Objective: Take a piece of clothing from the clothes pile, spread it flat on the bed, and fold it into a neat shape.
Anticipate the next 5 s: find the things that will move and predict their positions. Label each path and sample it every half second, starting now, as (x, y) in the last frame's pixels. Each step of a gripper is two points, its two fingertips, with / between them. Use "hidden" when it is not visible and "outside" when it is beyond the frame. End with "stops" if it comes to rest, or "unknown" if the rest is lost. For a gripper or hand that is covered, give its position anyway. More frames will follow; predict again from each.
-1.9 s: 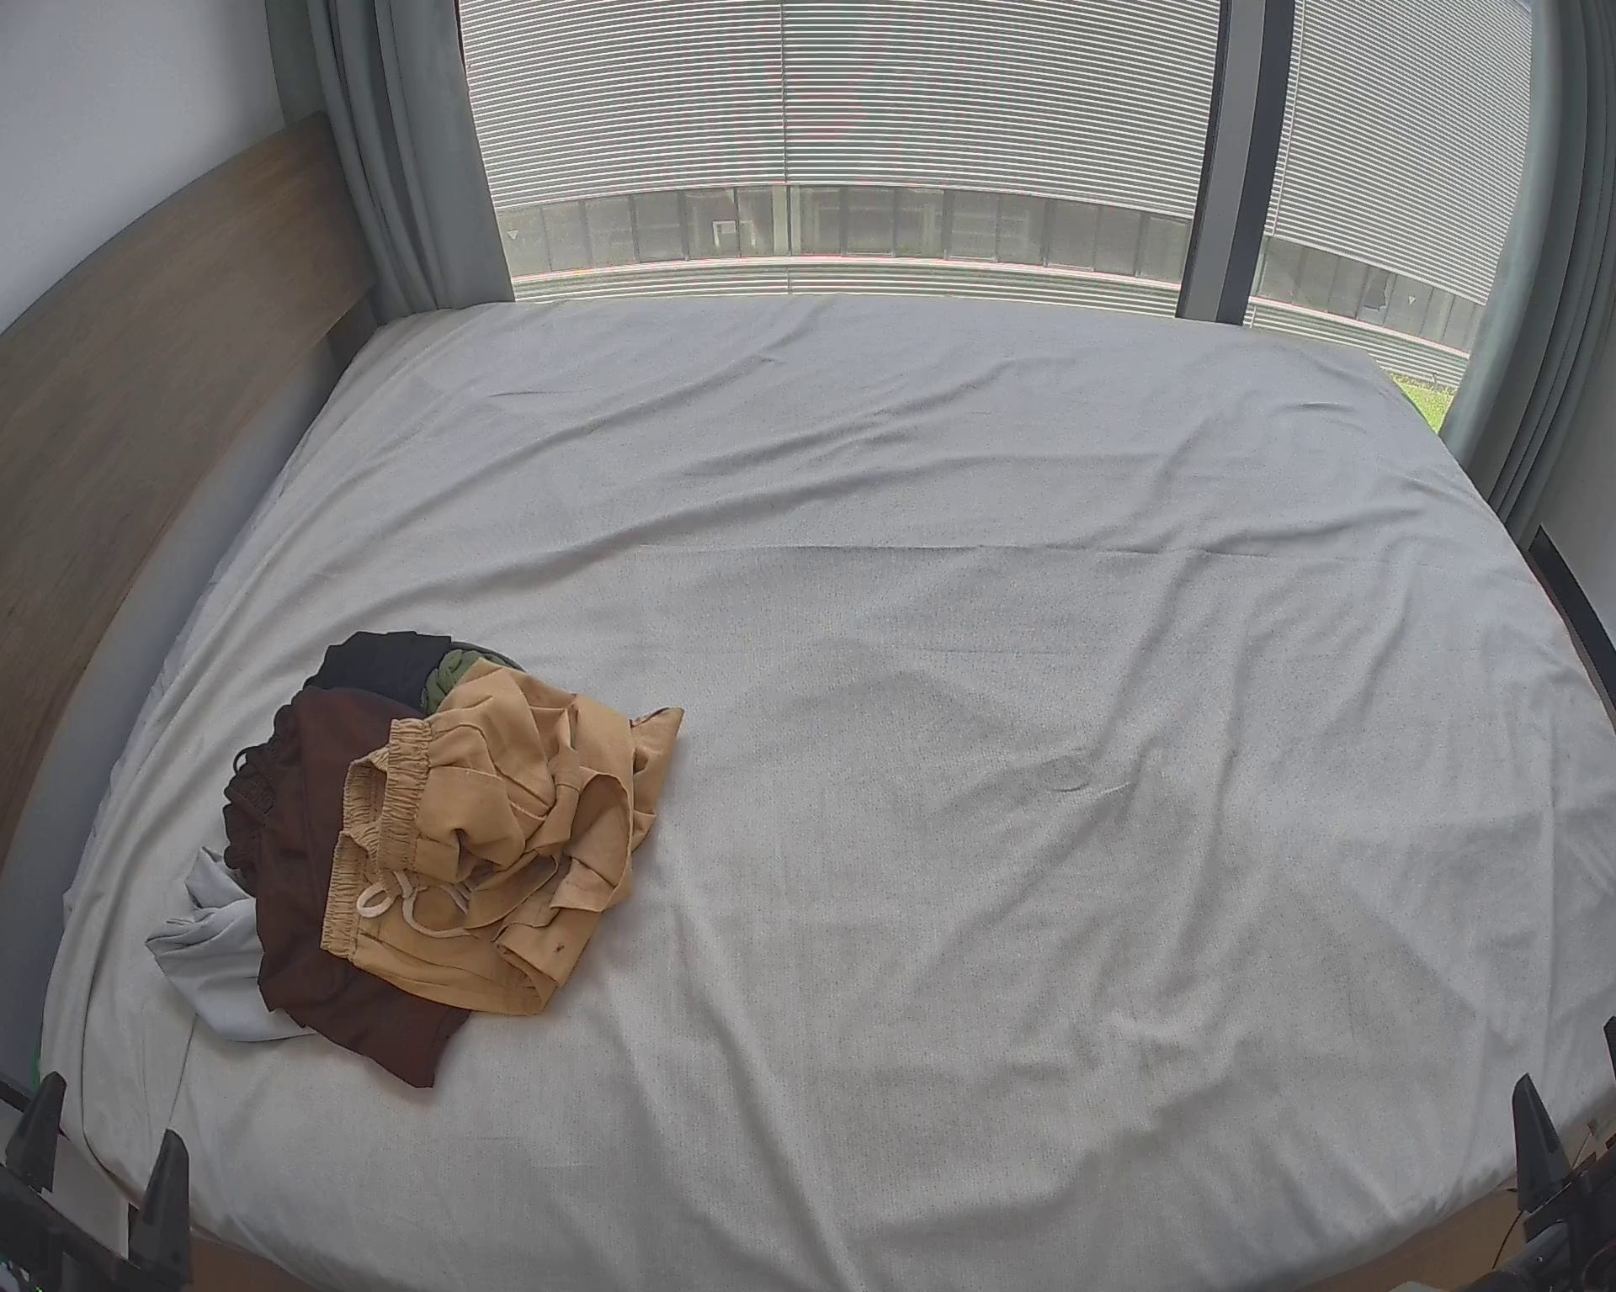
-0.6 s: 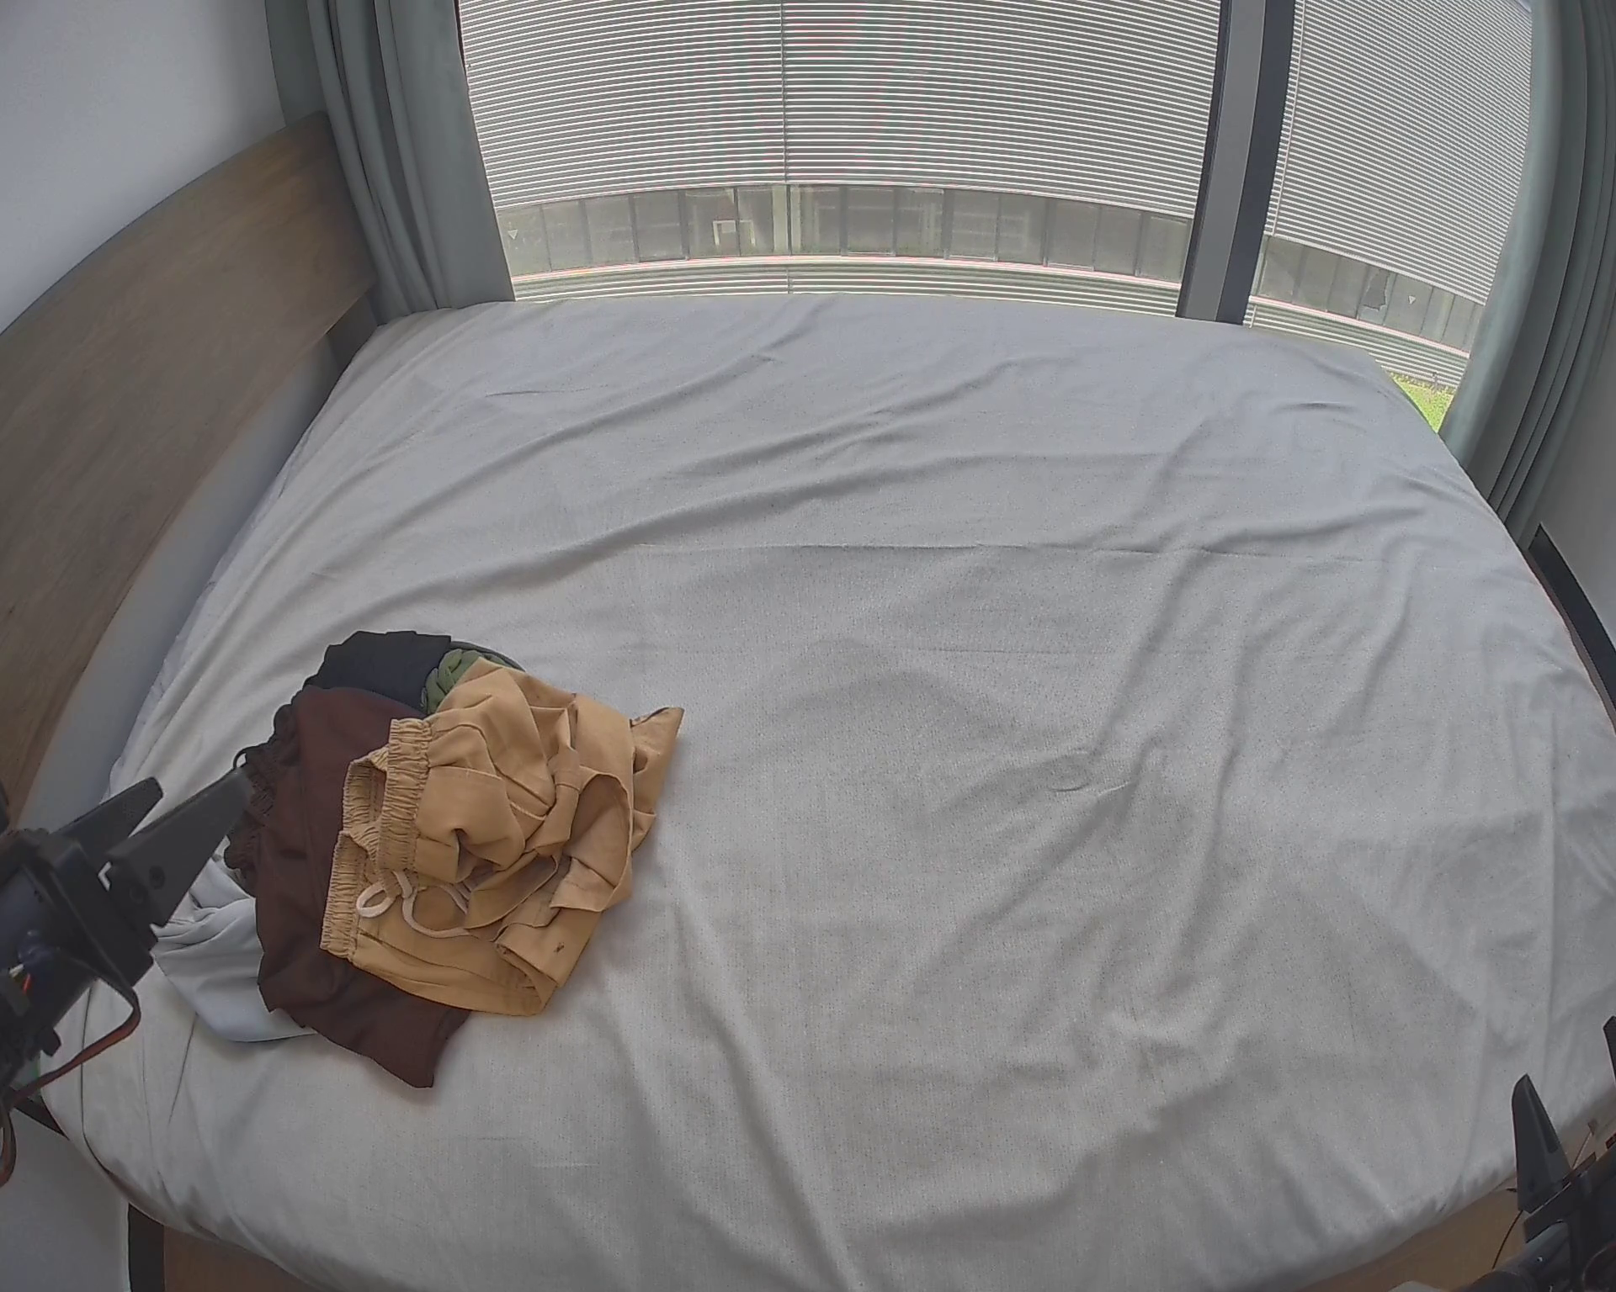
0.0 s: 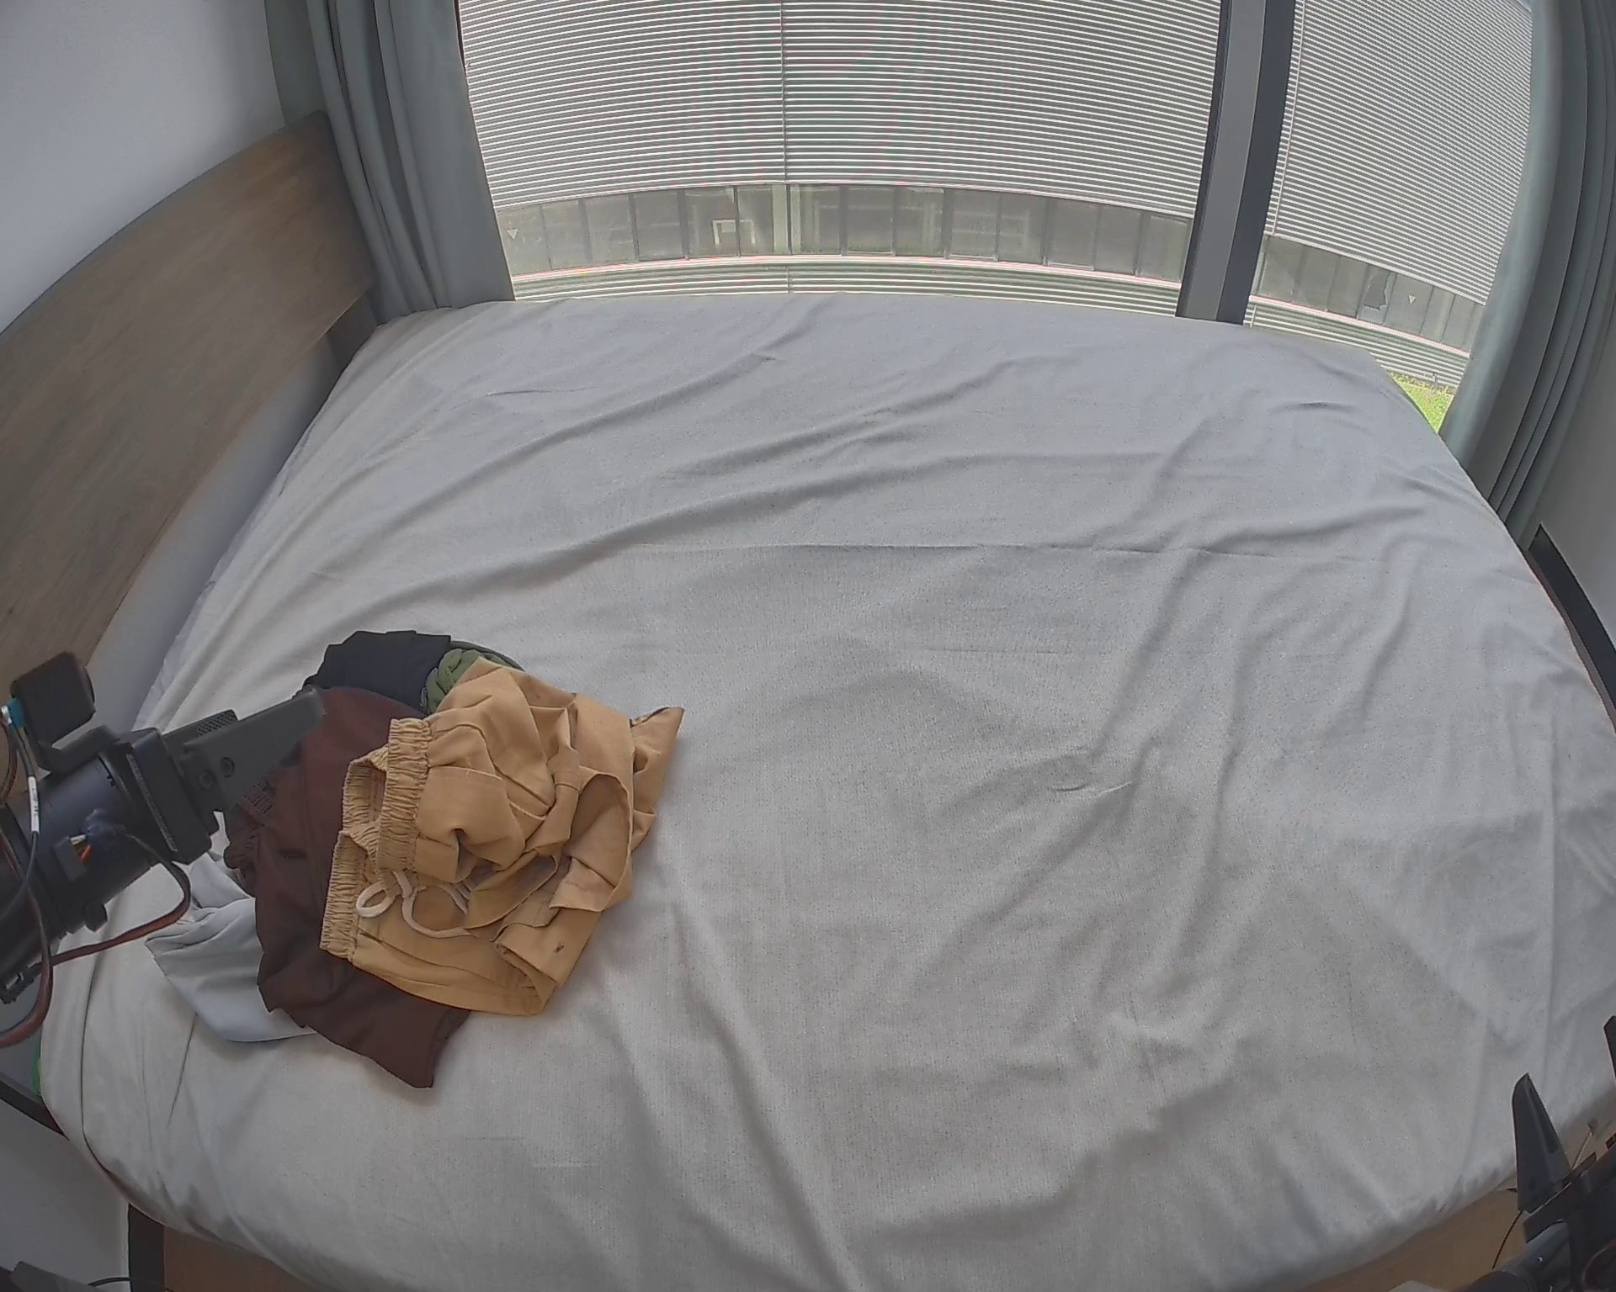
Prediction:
tan drawstring shorts: (495, 835) (495, 835) (495, 835) (495, 835) (495, 835) (495, 835) (497, 835) (497, 833) (508, 830) (523, 828) (553, 828)
robot's left gripper: (230, 713)/(308, 699) (275, 756)/(353, 735) (311, 740)/(388, 712) (348, 750)/(425, 724) (382, 750)/(458, 724) (432, 748)/(509, 724) (472, 744)/(481, 741) (476, 750)/(480, 749) (479, 729)/(481, 725) (496, 679)/(498, 673) (573, 680)/(573, 674)

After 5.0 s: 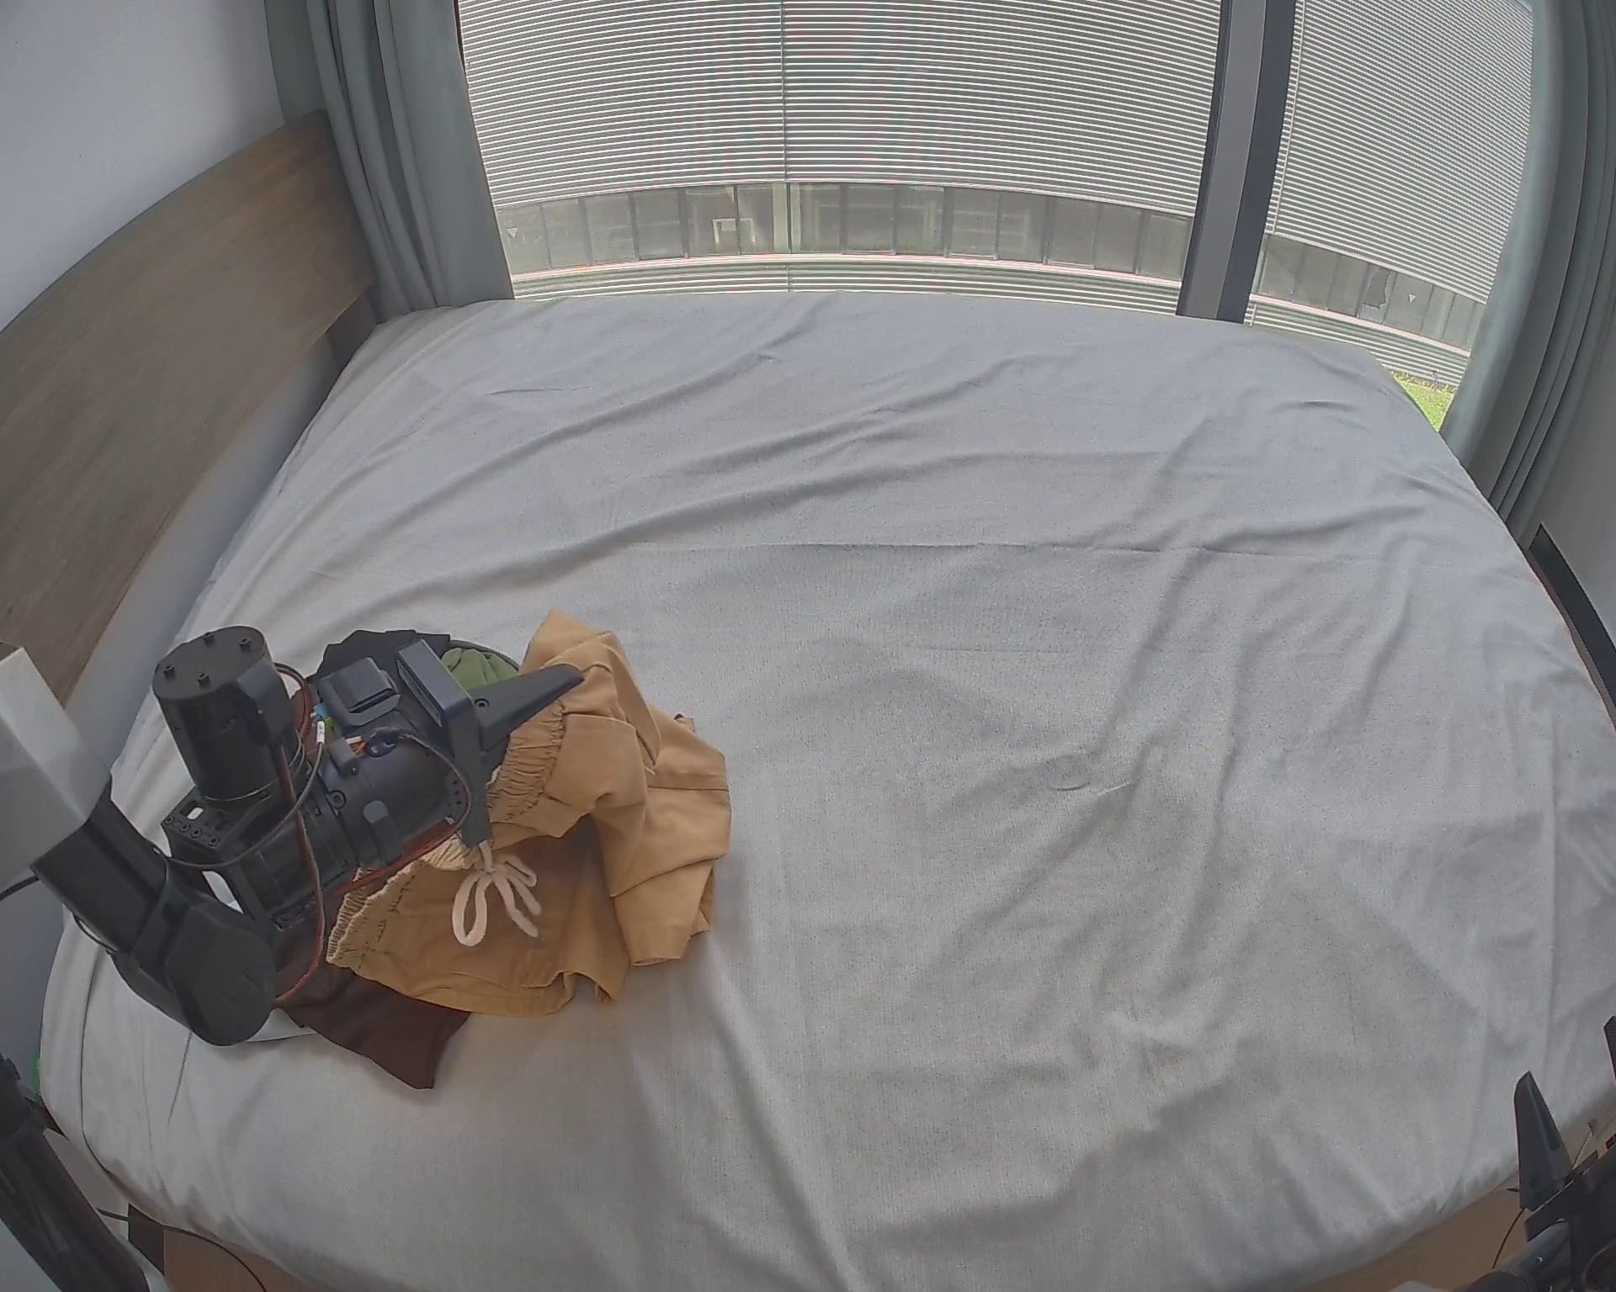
tan drawstring shorts: (553, 828) (630, 814) (710, 799) (789, 794) (864, 810) (913, 847) (972, 858) (1030, 823) (984, 829) (918, 838) (839, 852)
robot's left gripper: (573, 680)/(573, 674) (620, 619)/(619, 611) (716, 563)/(714, 553) (811, 521)/(810, 510) (936, 495)/(936, 483) (1062, 511)/(1062, 499) (1135, 481)/(1136, 469) (1181, 428)/(1181, 415) (1033, 464)/(1033, 454) (851, 529)/(851, 520) (683, 581)/(683, 573)

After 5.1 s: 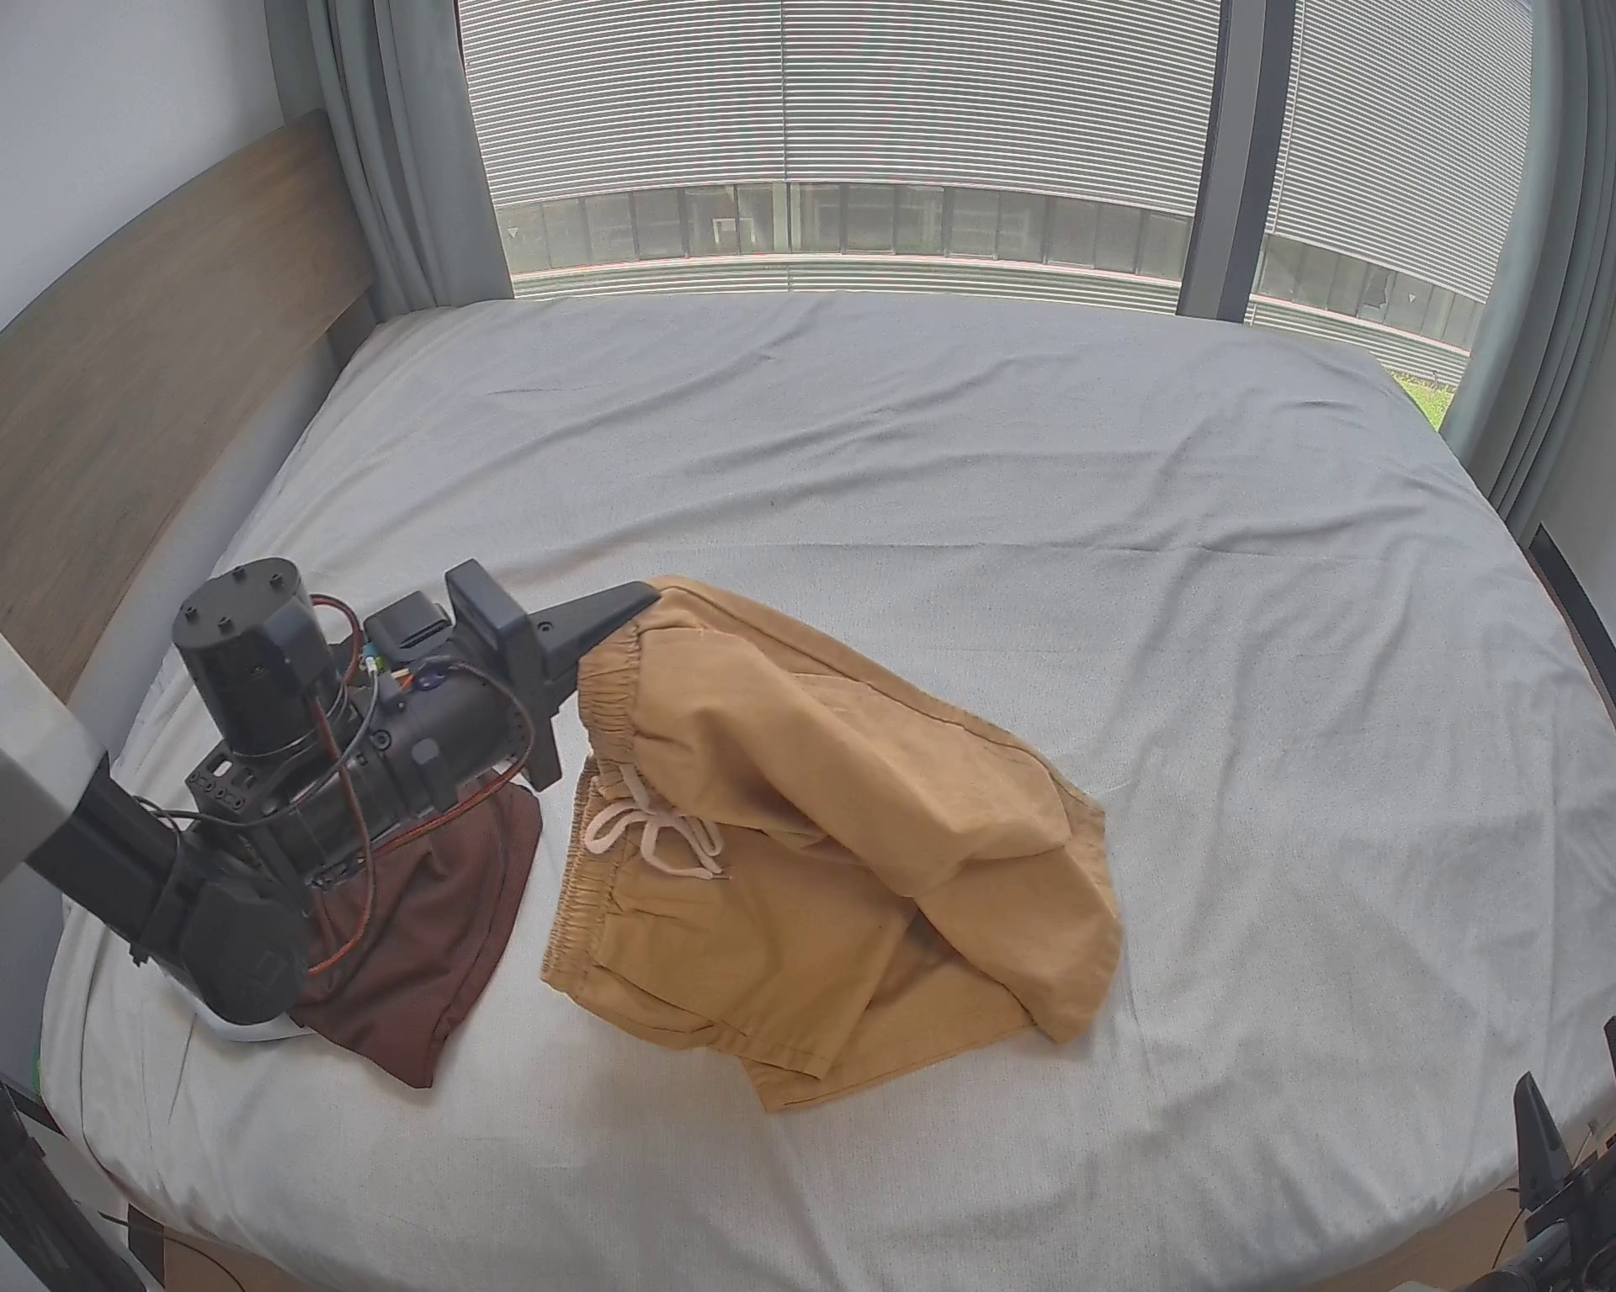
tan drawstring shorts: (823, 855) (814, 872) (813, 891) (817, 909) (816, 911) (811, 903) (806, 895) (809, 905) stops
robot's left gripper: (650, 597)/(650, 590) (577, 688)/(577, 682) (581, 718)/(582, 713) (585, 787)/(587, 784) (586, 791)/(588, 788) (576, 767)/(578, 764) (545, 738)/(546, 735) (564, 769)/(566, 767) (567, 785)/(570, 783) stops
robot's right gripper: (1531, 1069)/(1613, 1017) (1530, 1071)/(1612, 1017) (1530, 1070)/(1612, 1017) (1552, 1050)/outside outside (1471, 551)/(1508, 598) (1286, 627)/(1337, 671) (1155, 778)/(1212, 817) (1084, 847)/(1137, 891) (1052, 888)/(1103, 934) (1036, 908)/(1083, 952)

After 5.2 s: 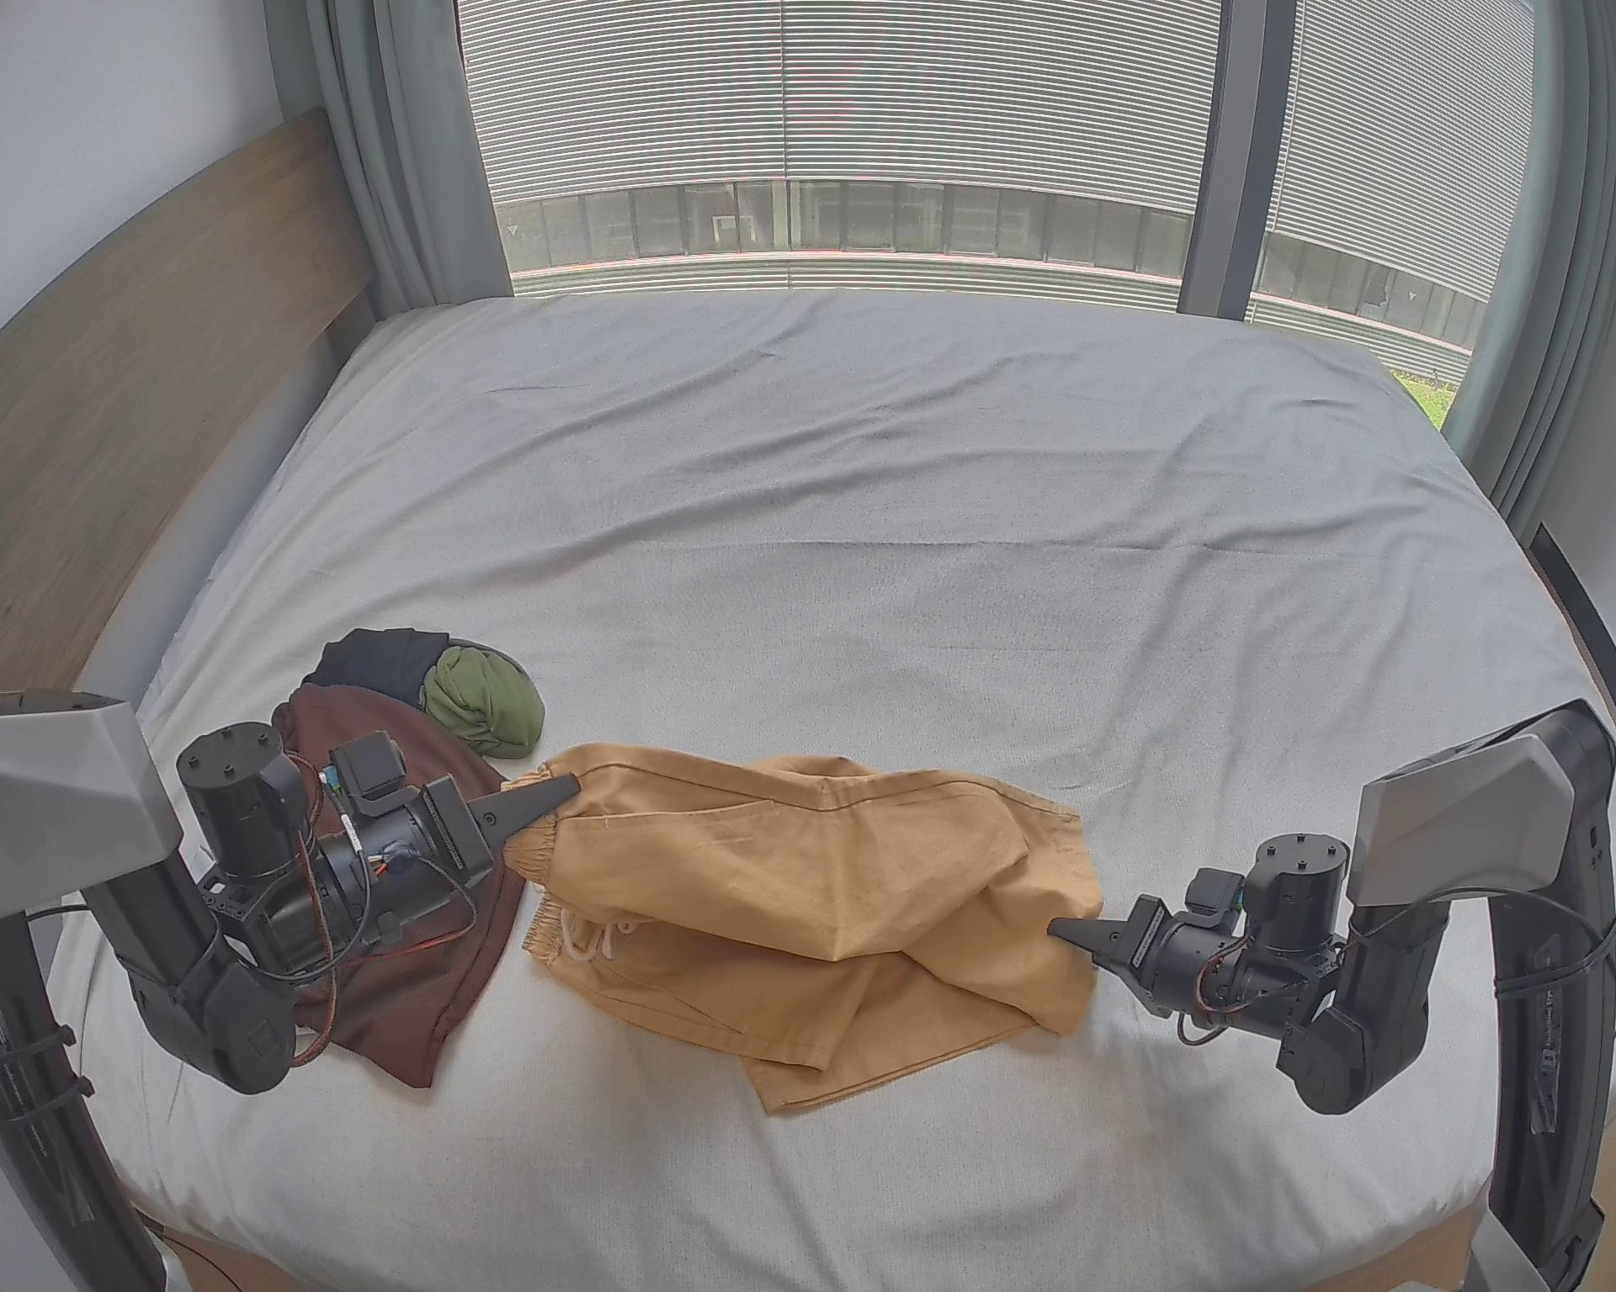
robot's left gripper: (569, 784)/(572, 782) (565, 769)/(567, 767) (554, 749)/(557, 747) stops
robot's right gripper: (1054, 919)/(1066, 933) (1041, 968)/(1043, 970) (1037, 1111)/(1040, 1111) (1036, 1023)/(1099, 1027) (1049, 950)/(1112, 964) (1026, 926)/(1090, 936) (1023, 898)/(1086, 907) (1001, 911)/(1064, 918) (983, 903)/(1045, 914) (995, 873)/(1053, 893) (992, 903)/(1047, 920)

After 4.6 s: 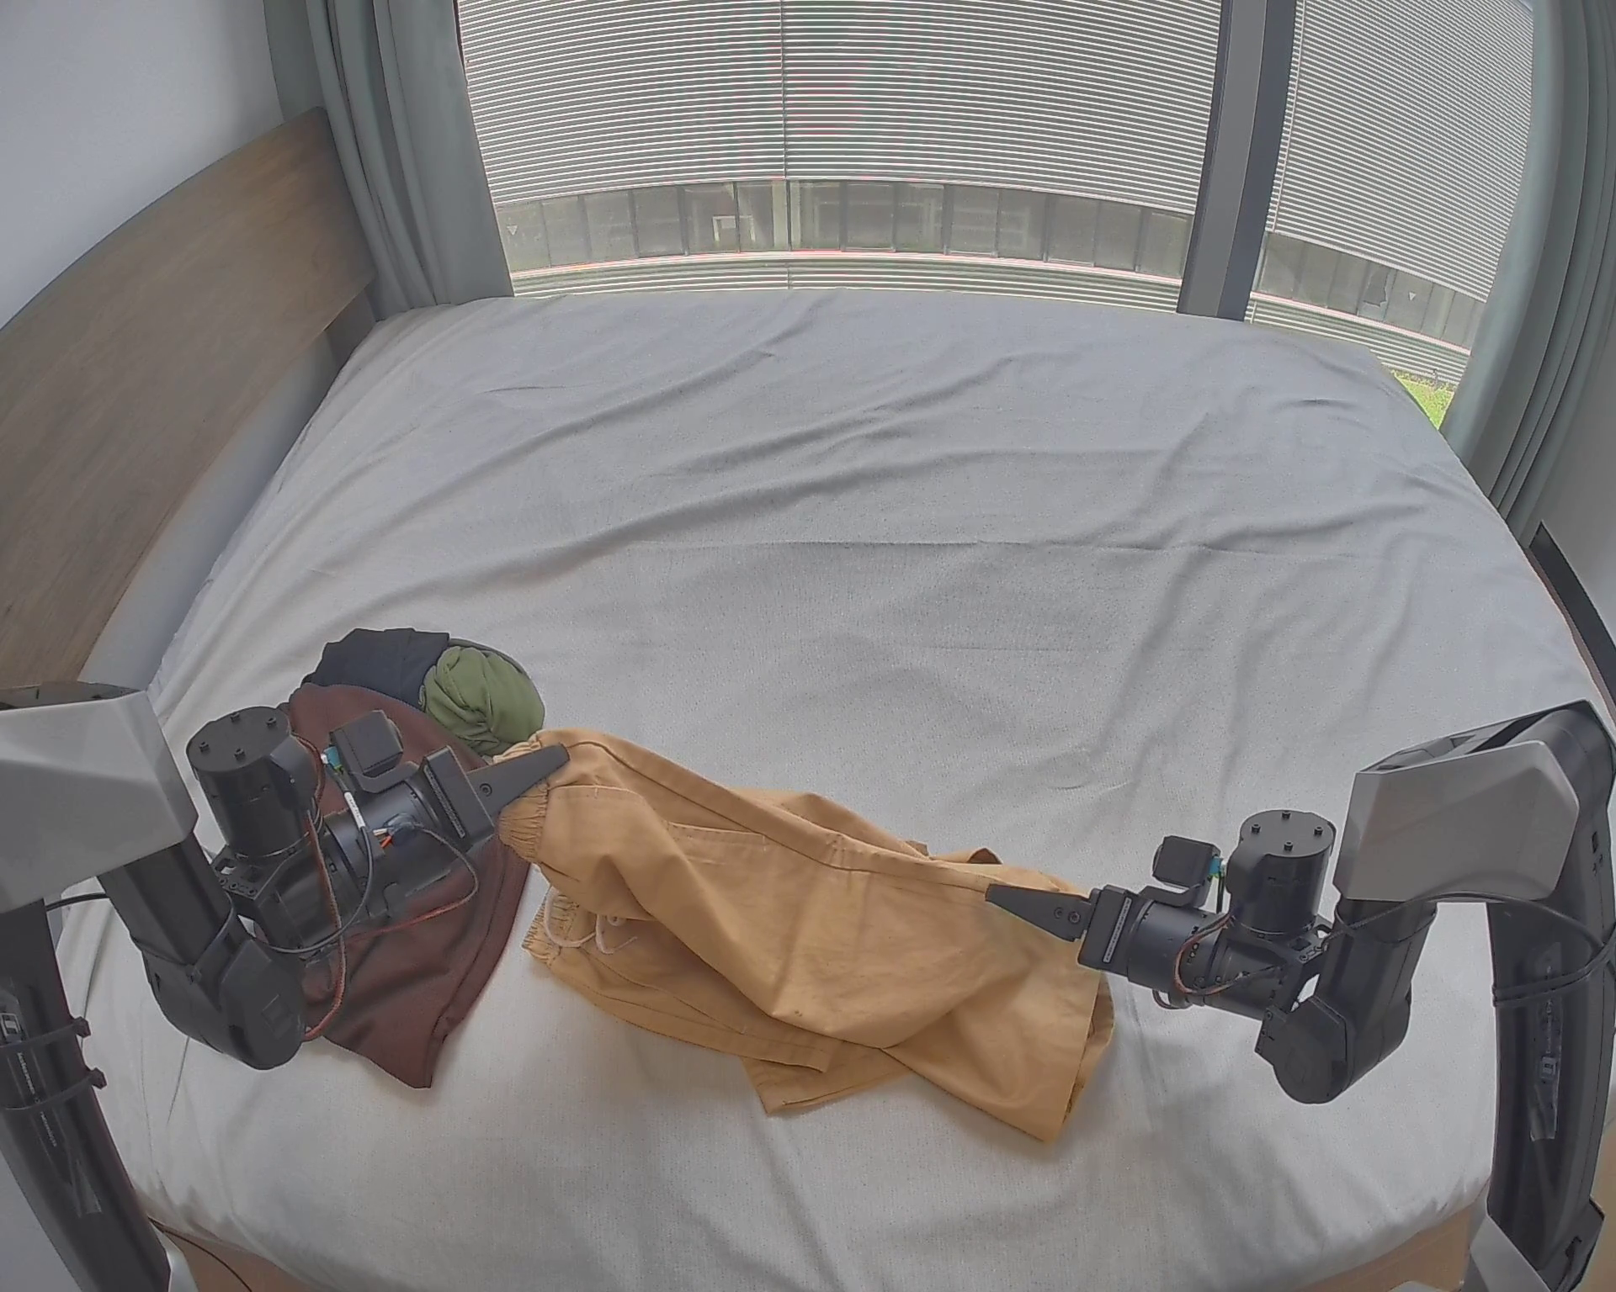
tan drawstring shorts: (811, 931) (811, 931) (823, 903) (836, 874) (848, 845) (857, 810) (862, 788) (864, 783) (864, 782) (865, 782) (855, 769)
robot's left gripper: (558, 754)/(560, 751) (557, 753)/(560, 751) (559, 751)/(562, 749) (551, 702)/(553, 699) (537, 675)/(539, 672) (515, 646)/(517, 643) (497, 621)/(499, 618) (485, 616)/(486, 614) (485, 618)/(487, 615) (487, 613)/(489, 610) (494, 590)/(497, 587)
robot's right gripper: (994, 885)/(1052, 904) (1001, 904)/(1041, 916) (1042, 879)/(1045, 880) (1130, 747)/(1132, 749) (1172, 672)/(1174, 674) (1212, 615)/(1214, 617) (1246, 566)/(1247, 568) (1262, 553)/(1263, 555) (1261, 556)/(1263, 558) (1255, 561)/(1257, 563) (1238, 520)/(1239, 523)

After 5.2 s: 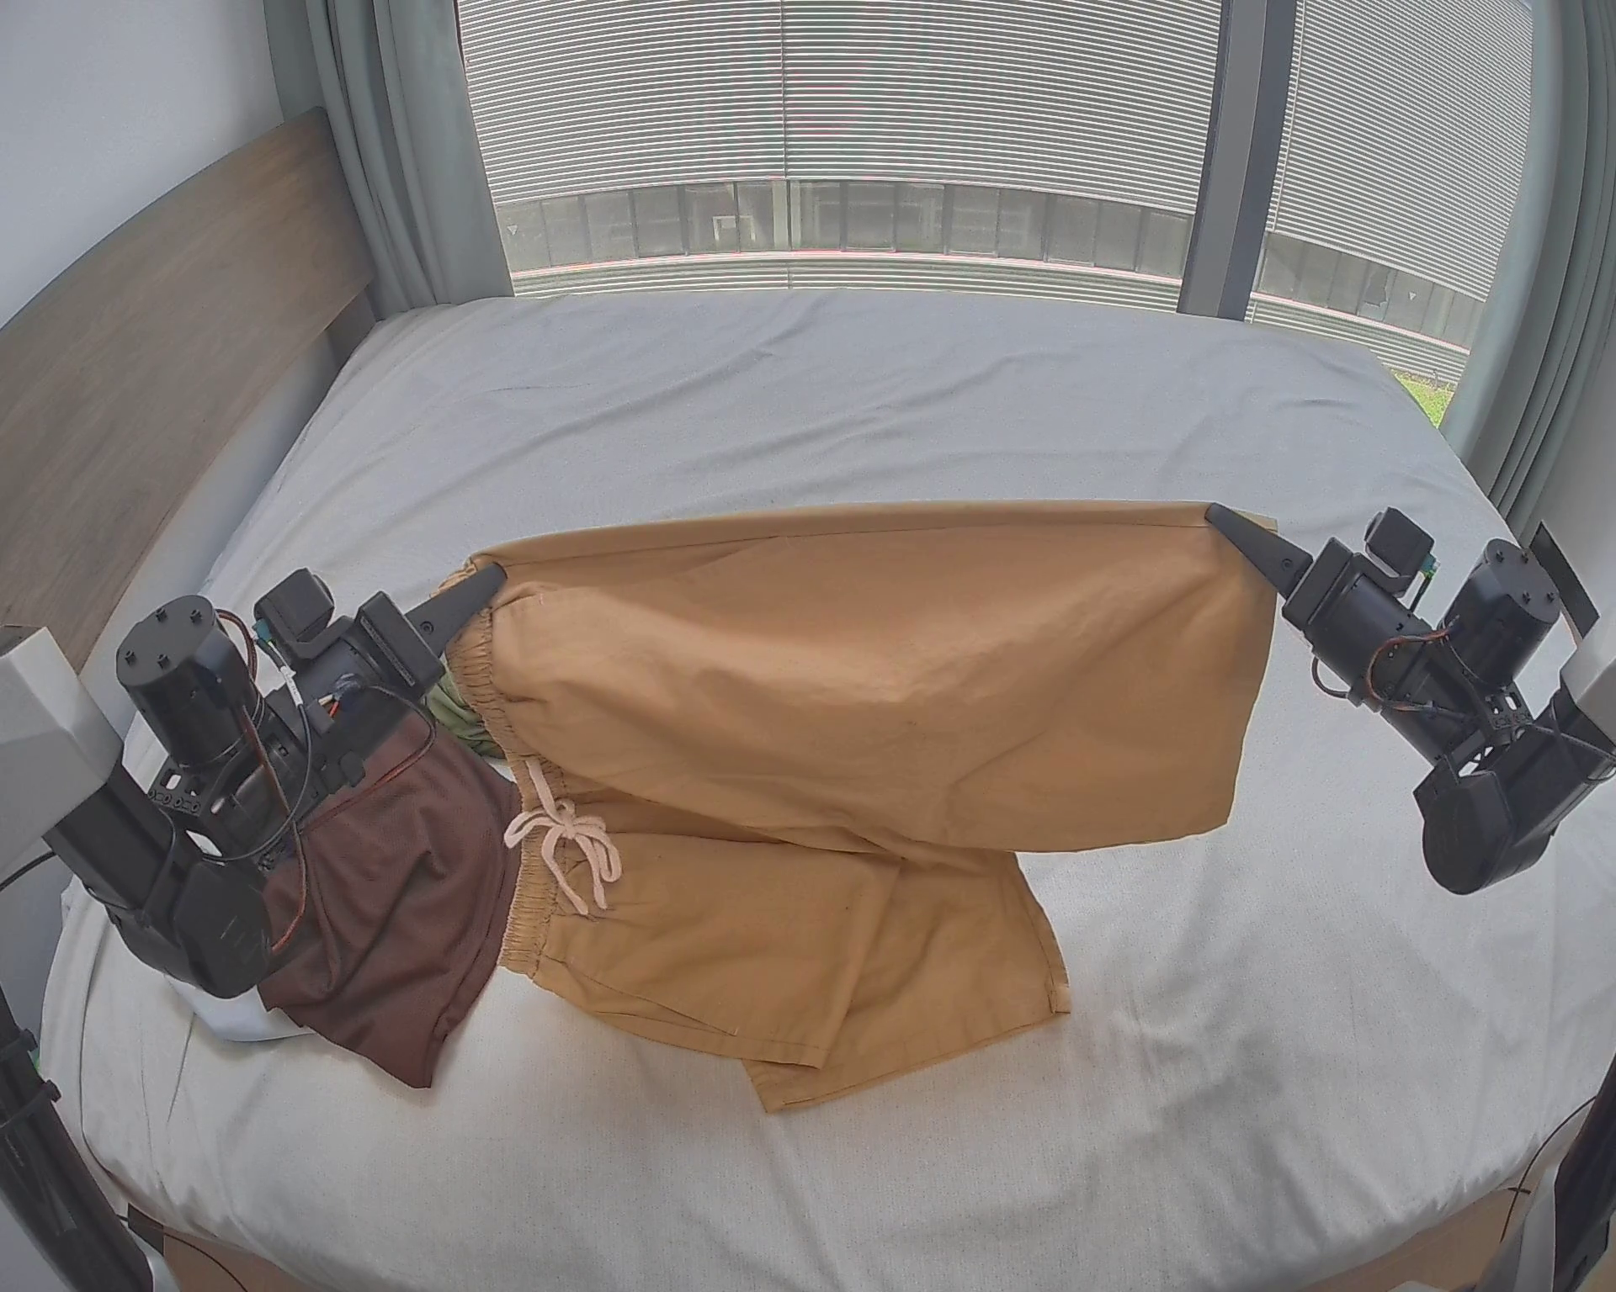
tan drawstring shorts: (848, 762) (831, 762) (828, 772) (833, 777) (833, 785) (818, 823) stops
robot's left gripper: (488, 575)/(490, 572) (503, 555)/(506, 552) (527, 557)/(530, 554) (567, 556)/(569, 554) (583, 569)/(597, 557) (578, 601)/(633, 548) (550, 614)/(611, 553) (546, 699)/(610, 657) (551, 721)/(616, 682) stops
robot's right gripper: (1221, 507)/(1222, 509) (1180, 501)/(1182, 503) (1154, 525)/(1156, 527) (1139, 528)/(1141, 530) (1133, 537)/(1139, 542) (1124, 556)/(1165, 581) (1116, 690)/(1164, 711) (1083, 865)/(1145, 861) (1031, 944)/(1096, 930) (1026, 951)/(1091, 937) (1004, 968)/(1073, 952)

